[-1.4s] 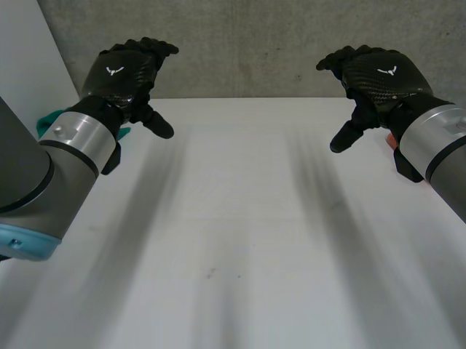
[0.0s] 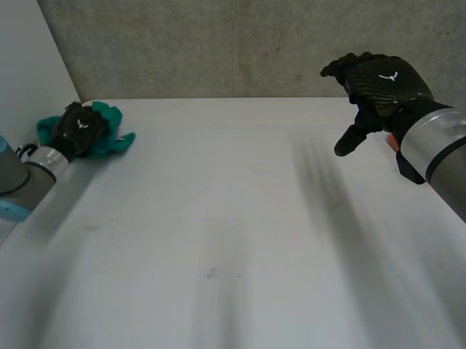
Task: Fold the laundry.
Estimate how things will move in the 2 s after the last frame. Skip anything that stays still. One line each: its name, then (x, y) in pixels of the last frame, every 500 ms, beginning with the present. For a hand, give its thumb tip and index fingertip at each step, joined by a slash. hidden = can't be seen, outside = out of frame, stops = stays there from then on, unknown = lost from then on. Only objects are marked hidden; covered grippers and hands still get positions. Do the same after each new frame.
green towel: (86, 131) (198, 206) (265, 251) (265, 249) (265, 240)
left robot hand: (100, 145)/(107, 123) (159, 180)/(177, 128) (165, 207)/(190, 145) (143, 222)/(166, 180) (143, 198)/(159, 172)
right robot hand: (339, 152)/(323, 73) (350, 192)/(322, 122) (358, 259)/(317, 195) (355, 285)/(317, 228) (349, 254)/(328, 217)

